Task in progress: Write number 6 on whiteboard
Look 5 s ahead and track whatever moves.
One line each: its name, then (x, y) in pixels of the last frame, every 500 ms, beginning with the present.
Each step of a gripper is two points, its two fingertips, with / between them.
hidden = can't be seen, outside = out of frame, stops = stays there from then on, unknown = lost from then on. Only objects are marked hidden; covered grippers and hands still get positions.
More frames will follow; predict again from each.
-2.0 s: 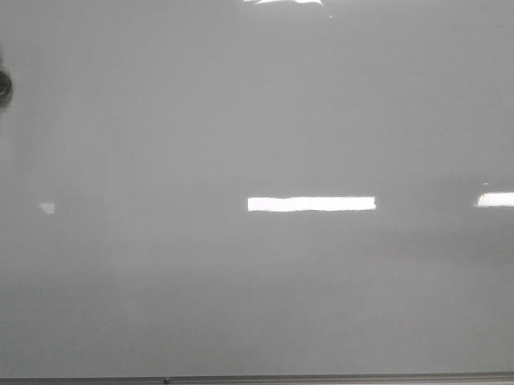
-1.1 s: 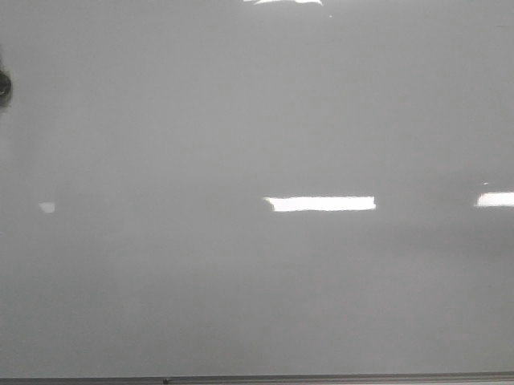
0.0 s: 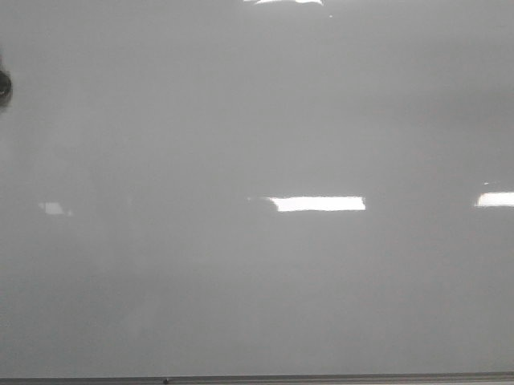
whiteboard marker with taped magnet: (2, 83) (2, 83) (2, 83) (2, 83) (2, 83) (2, 83) (2, 83) (2, 83) (20, 76) (110, 73) (201, 70)
left gripper: outside outside outside outside outside outside (14, 120)/(8, 100) (11, 133)/(18, 103) (14, 129)/(29, 103) (77, 137)/(93, 114) (140, 146)/(157, 125)
right gripper: outside outside outside outside outside (494, 75)/(510, 94) (467, 58)/(483, 77) (467, 58)/(483, 77) (467, 60)/(482, 74) (474, 71)/(480, 62) (481, 82)/(479, 49)

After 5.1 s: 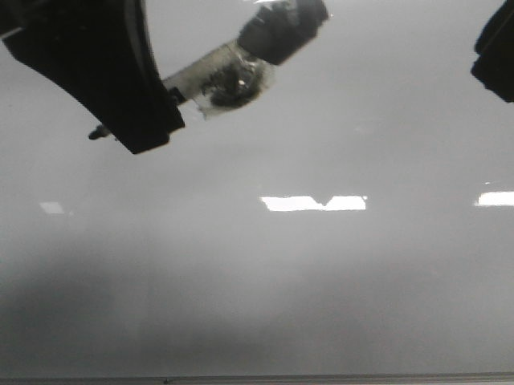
whiteboard marker with taped magnet: (217, 69) (238, 86) (255, 101) (265, 100) (323, 89) (417, 35) (454, 4) (405, 16) (370, 52) (349, 112) (358, 76)
left gripper: (151, 148)/(169, 127) (177, 160)/(197, 139) (199, 171)/(220, 150) (186, 157)/(207, 136) (128, 98)/(149, 74) outside outside outside outside outside outside
right gripper: (482, 83)/(479, 47) (397, 102)/(384, 57) (325, 115)/(304, 67) (332, 104)/(312, 70) (369, 101)/(347, 66) outside outside (433, 36)/(420, 21) (388, 75)/(380, 57) (375, 140)/(363, 120) (389, 106)/(376, 87)

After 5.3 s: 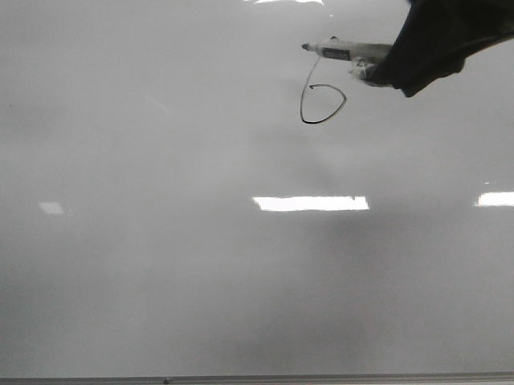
whiteboard marker with taped magnet: (363, 55) (370, 82) (370, 98) (360, 96) (361, 98) hidden hidden hidden hidden hidden hidden
left gripper: outside outside (291, 144)/(324, 100) (325, 186)/(348, 155) (320, 176)/(342, 148) outside outside outside outside outside outside
right gripper: (397, 87)/(384, 67) (441, 116)/(420, 74) (464, 133)/(440, 78) (456, 131)/(435, 76) (456, 132)/(434, 77) outside outside outside outside outside outside

